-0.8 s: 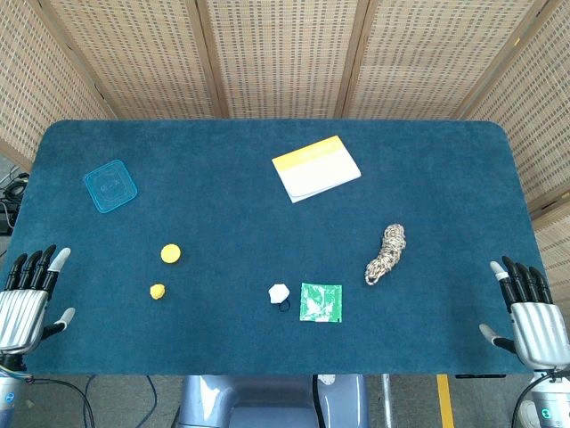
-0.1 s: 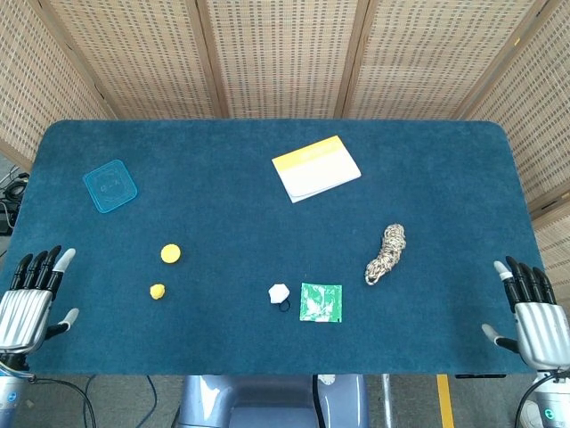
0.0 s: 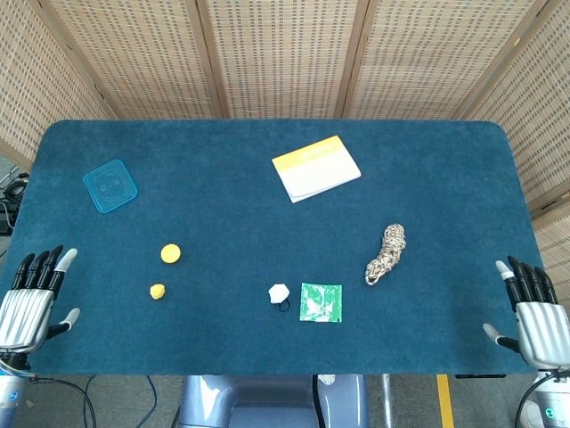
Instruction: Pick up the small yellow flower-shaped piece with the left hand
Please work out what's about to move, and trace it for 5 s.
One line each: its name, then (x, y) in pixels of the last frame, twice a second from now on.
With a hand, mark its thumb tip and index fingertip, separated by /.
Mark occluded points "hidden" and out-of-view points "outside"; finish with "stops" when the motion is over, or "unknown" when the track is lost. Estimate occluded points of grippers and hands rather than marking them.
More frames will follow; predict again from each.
small yellow flower-shaped piece: (158, 291) (158, 291) (158, 291) (158, 291) (158, 291) (157, 292) (156, 293) (151, 282) (152, 262) (158, 255) (168, 253)
left robot hand: (77, 311)/(75, 251) (90, 312)/(93, 253) (119, 308)/(130, 271) (136, 305)/(150, 276) (144, 305)/(158, 279) (152, 302)/(163, 284) (152, 303)/(162, 286) (148, 292)/(158, 274) (149, 271)/(158, 253) (155, 264)/(164, 245) (165, 259)/(176, 238)
right robot hand: (486, 326)/(499, 263) (485, 326)/(497, 263) (487, 325)/(501, 262) (488, 323)/(504, 261) (491, 322)/(508, 259) (492, 321)/(511, 258) (493, 319)/(513, 257) (493, 319)/(514, 256) (491, 318)/(511, 256) (489, 319)/(507, 257) (487, 320)/(504, 258)

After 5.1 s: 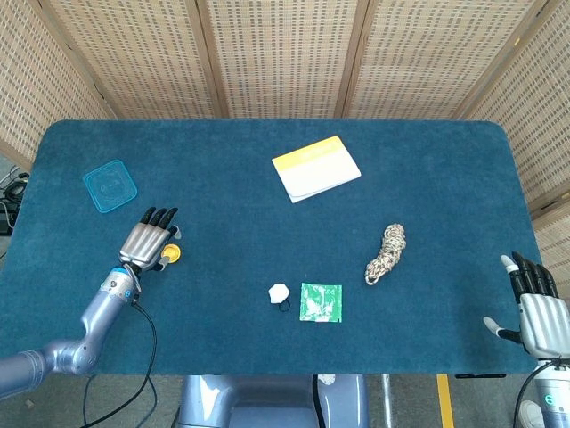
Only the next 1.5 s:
left robot hand: (167, 259)/(178, 236) (152, 261)/(162, 220) (121, 286)/(126, 230) (86, 322)/(85, 261)
right robot hand: (486, 320)/(503, 258) (484, 321)/(500, 258) (480, 322)/(494, 259) (476, 323)/(488, 260)

